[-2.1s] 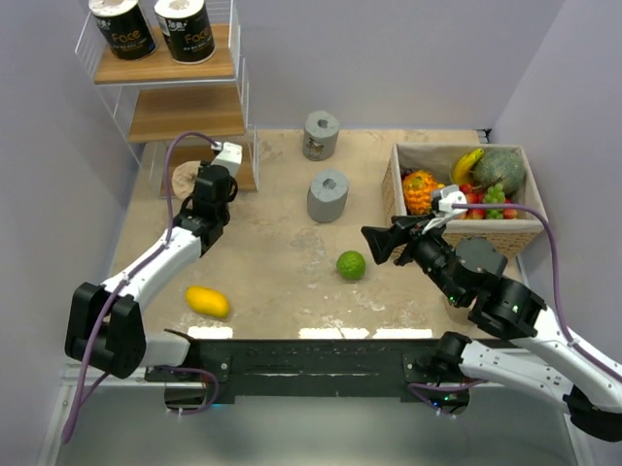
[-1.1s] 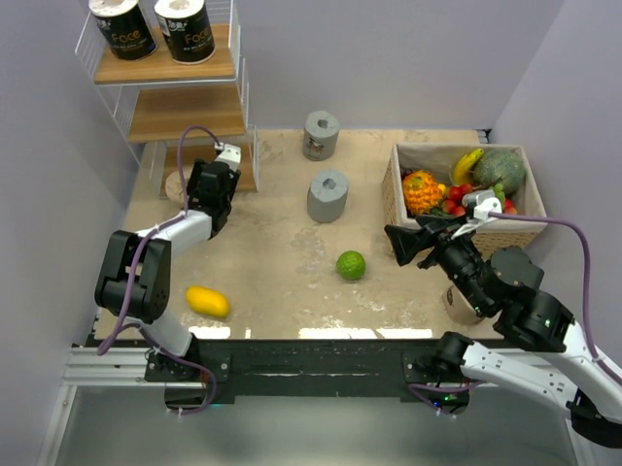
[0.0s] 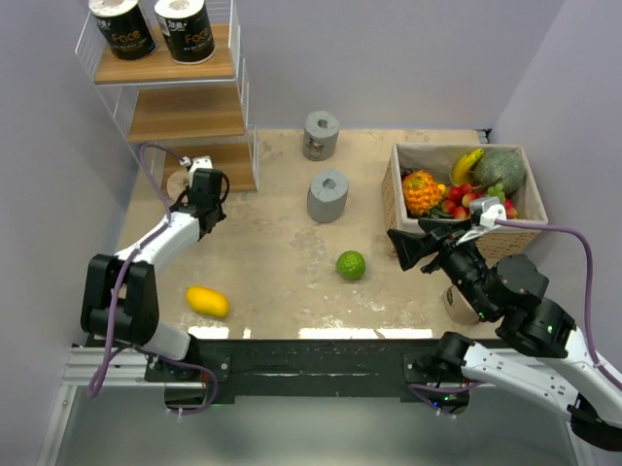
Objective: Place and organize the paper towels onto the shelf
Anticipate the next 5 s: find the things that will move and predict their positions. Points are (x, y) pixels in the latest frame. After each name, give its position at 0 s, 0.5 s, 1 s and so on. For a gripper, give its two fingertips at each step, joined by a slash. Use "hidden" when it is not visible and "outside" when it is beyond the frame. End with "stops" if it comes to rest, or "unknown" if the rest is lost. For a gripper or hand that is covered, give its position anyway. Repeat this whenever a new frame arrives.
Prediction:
brown wrapped paper roll: (186, 190) (188, 190) (189, 190) (187, 189) (179, 185) (172, 179) (170, 183) (170, 180) (169, 175) (169, 170) (171, 166)
robot's left gripper: (204, 213)/(212, 211) (211, 213)/(212, 213) (201, 212)/(201, 212) (200, 208)/(200, 208) (192, 202)/(192, 202) (189, 185)/(189, 185) (180, 199)/(180, 199) (179, 200)/(179, 200) (180, 179)/(180, 179) (171, 191)/(171, 191) (172, 181)/(172, 181)
robot's right gripper: (388, 228)/(417, 218) (392, 228)/(420, 218) (390, 225)/(419, 214) (378, 221)/(408, 210) (384, 215)/(415, 204) (389, 214)/(420, 203) (393, 216)/(423, 204) (400, 216)/(430, 205) (398, 215)/(429, 204) stops

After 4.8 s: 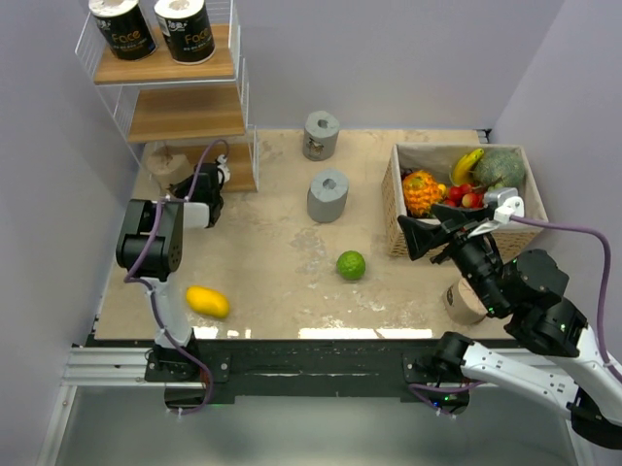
robot's left gripper: (171, 187)/(171, 187) (174, 174)/(174, 174) (178, 186)/(178, 186) (180, 194)/(181, 194) (197, 203)/(230, 204) (223, 213)/(251, 213) (217, 214)/(245, 211) (210, 213)/(239, 209) (210, 212)/(238, 208) (212, 216)/(240, 212) (214, 216)/(242, 214)
robot's right gripper: (398, 214)/(429, 202) (392, 207)/(424, 196) (393, 210)/(424, 200) (362, 222)/(393, 214) (357, 230)/(389, 227) (413, 227)/(439, 239) (455, 245)/(478, 267) (462, 256)/(485, 280) (464, 259)/(485, 284) (463, 266)/(483, 291) (462, 274)/(478, 293)

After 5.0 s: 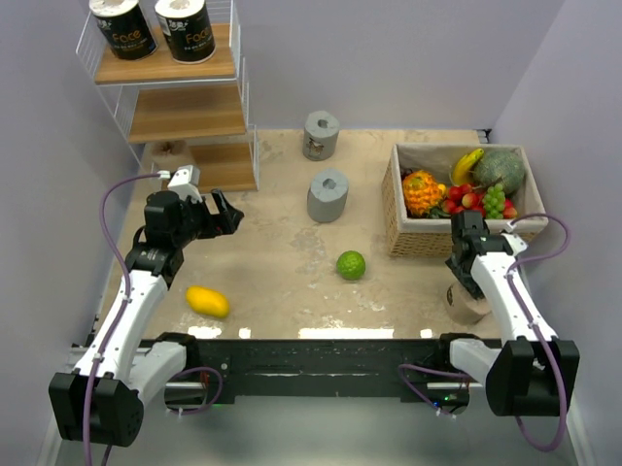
brown wrapped paper roll: (466, 302) (471, 291) (474, 262) (449, 217) (373, 201) (272, 217) (240, 226) (241, 231) stops
robot's left gripper: (214, 216)/(242, 214) (213, 216)/(241, 213) (212, 215)/(241, 213) (204, 214)/(234, 211) (170, 220)/(202, 205) (133, 238)/(161, 210) (140, 238)/(167, 211) (155, 239)/(182, 214) (169, 240)/(194, 215) (207, 238)/(231, 218) (225, 238)/(244, 222)
robot's right gripper: (462, 274)/(478, 293) (470, 274)/(479, 284) (476, 245)/(487, 254) (465, 203)/(478, 210) (338, 193)/(350, 188) (240, 223)/(247, 212) (235, 232)/(240, 221) (233, 239)/(240, 223) (229, 231)/(243, 209) (274, 237)/(295, 220) (309, 245)/(331, 231)

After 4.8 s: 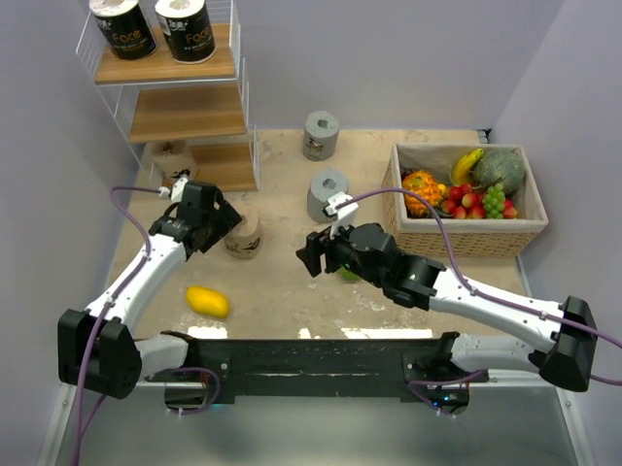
brown wrapped paper roll: (243, 234) (243, 234) (243, 234) (243, 234) (243, 232) (225, 203) (220, 178) (222, 167) (223, 166) (225, 163) (225, 161)
robot's left gripper: (216, 238)/(238, 219) (227, 240)/(244, 225) (223, 238)/(242, 220) (223, 238)/(239, 223) (227, 234)/(236, 226) (203, 214)/(210, 205) (200, 183)/(205, 174) (206, 177)/(212, 168) (207, 176)/(213, 166) (201, 175)/(214, 155) (195, 169)/(207, 151)
robot's right gripper: (297, 251)/(319, 237) (316, 245)/(339, 232) (319, 245)/(342, 232) (319, 245)/(342, 233) (319, 246)/(342, 233) (323, 245)/(346, 232) (325, 238)/(349, 226) (332, 231)/(357, 220) (334, 228)/(359, 218) stops

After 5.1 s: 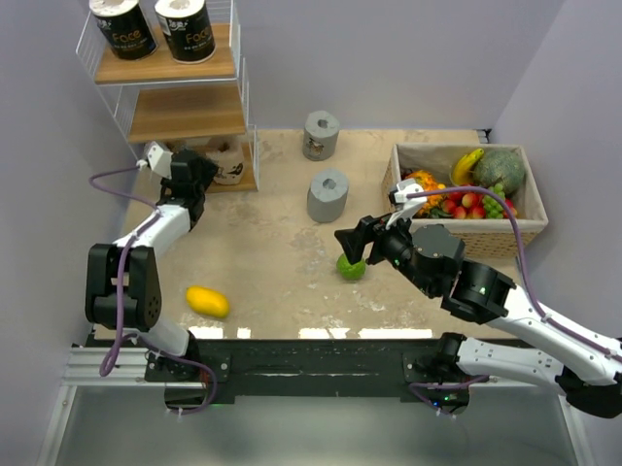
grey wrapped paper roll: (328, 196) (328, 196) (328, 196) (328, 196) (328, 196) (328, 196) (328, 196) (328, 196) (329, 208) (296, 233) (275, 244)
robot's left gripper: (197, 178)/(208, 161) (208, 184)/(219, 169) (208, 184)/(221, 167) (192, 190)/(215, 173) (197, 215)/(226, 205) (197, 213)/(226, 204) (196, 212)/(225, 203) (196, 212)/(225, 203) (193, 210)/(223, 201) (195, 213)/(223, 203) (198, 215)/(225, 204)
robot's right gripper: (336, 231)/(361, 221) (334, 231)/(359, 220) (323, 230)/(349, 219) (324, 186)/(348, 181) (306, 186)/(326, 179) (306, 192)/(322, 185) (311, 192)/(330, 182) (309, 193)/(327, 184) (318, 209)/(325, 200) (299, 251)/(297, 238) (285, 260)/(281, 247)

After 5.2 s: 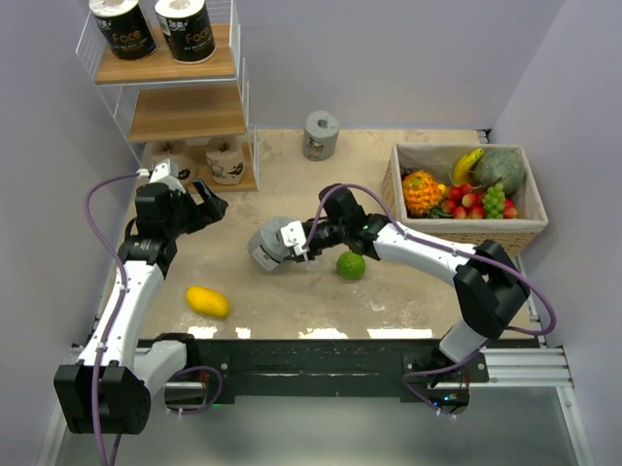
grey wrapped paper roll: (271, 244) (268, 192) (271, 199) (270, 196) (271, 193) (272, 192) (269, 195) (268, 197) (239, 183) (187, 157) (167, 143)
robot's left gripper: (199, 214)/(225, 203) (221, 196)/(242, 192) (230, 188)/(247, 192) (232, 197)/(248, 199) (247, 198)/(262, 200) (247, 201)/(264, 201) (248, 203)/(263, 202) (254, 205)/(261, 204) (233, 189)/(241, 188) (179, 160)/(192, 157) (171, 138)/(186, 139)
robot's right gripper: (282, 258)/(278, 245) (277, 196)/(279, 186) (281, 192)/(281, 192) (282, 184)/(281, 185) (282, 183)/(282, 183) (282, 182)/(281, 183) (280, 185)/(280, 185) (281, 186)/(280, 187) (301, 179)/(302, 172) (315, 180)/(318, 171) (326, 186)/(333, 165)

